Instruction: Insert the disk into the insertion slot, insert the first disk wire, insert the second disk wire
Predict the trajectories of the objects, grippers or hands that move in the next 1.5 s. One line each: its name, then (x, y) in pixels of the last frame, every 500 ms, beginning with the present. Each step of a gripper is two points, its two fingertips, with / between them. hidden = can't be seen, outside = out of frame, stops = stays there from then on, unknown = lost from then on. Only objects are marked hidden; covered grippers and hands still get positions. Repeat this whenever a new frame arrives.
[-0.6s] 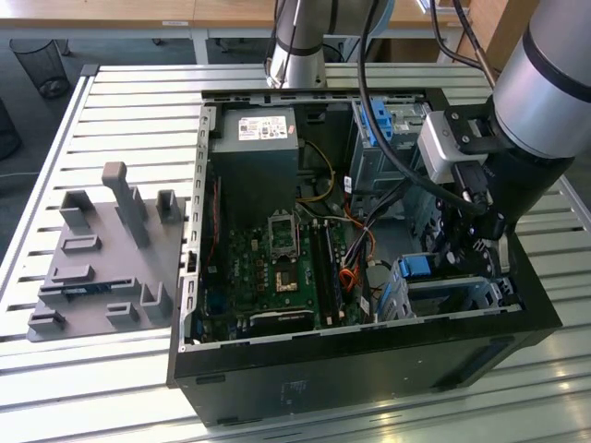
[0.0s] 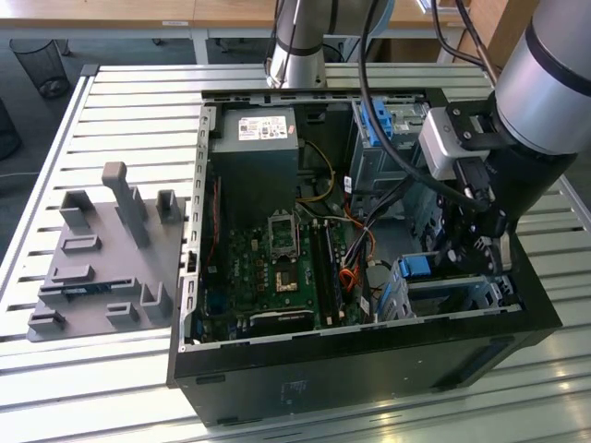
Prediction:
black robot gripper: (448, 268)/(459, 268) (452, 263)/(463, 263) (455, 258)/(466, 258) (458, 253)/(469, 253)

